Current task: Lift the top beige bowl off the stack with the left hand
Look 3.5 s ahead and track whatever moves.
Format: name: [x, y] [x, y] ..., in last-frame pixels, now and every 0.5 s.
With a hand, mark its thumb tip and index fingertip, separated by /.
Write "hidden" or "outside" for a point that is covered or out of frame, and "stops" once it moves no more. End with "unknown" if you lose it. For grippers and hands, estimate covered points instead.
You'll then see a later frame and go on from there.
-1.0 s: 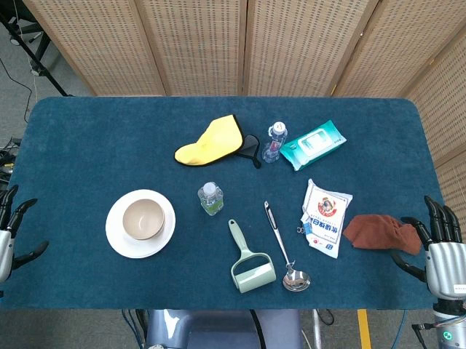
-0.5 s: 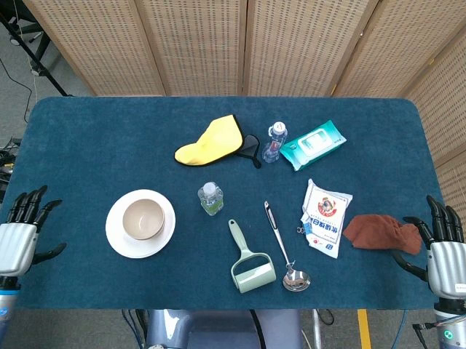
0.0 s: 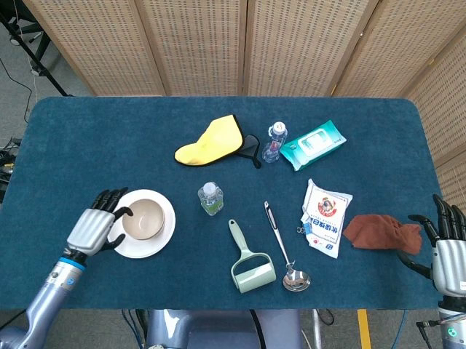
beige bowl: [143, 219] [143, 219] [144, 218] [147, 217] [135, 207] [106, 185] [93, 176] [98, 180]
left robot hand: [124, 236]/[132, 214] [137, 241]/[143, 226] [137, 239]/[141, 230] [135, 237]/[136, 233] [124, 228]/[125, 224] [100, 210]/[100, 205] [89, 198]/[88, 194] [93, 205]/[94, 185]

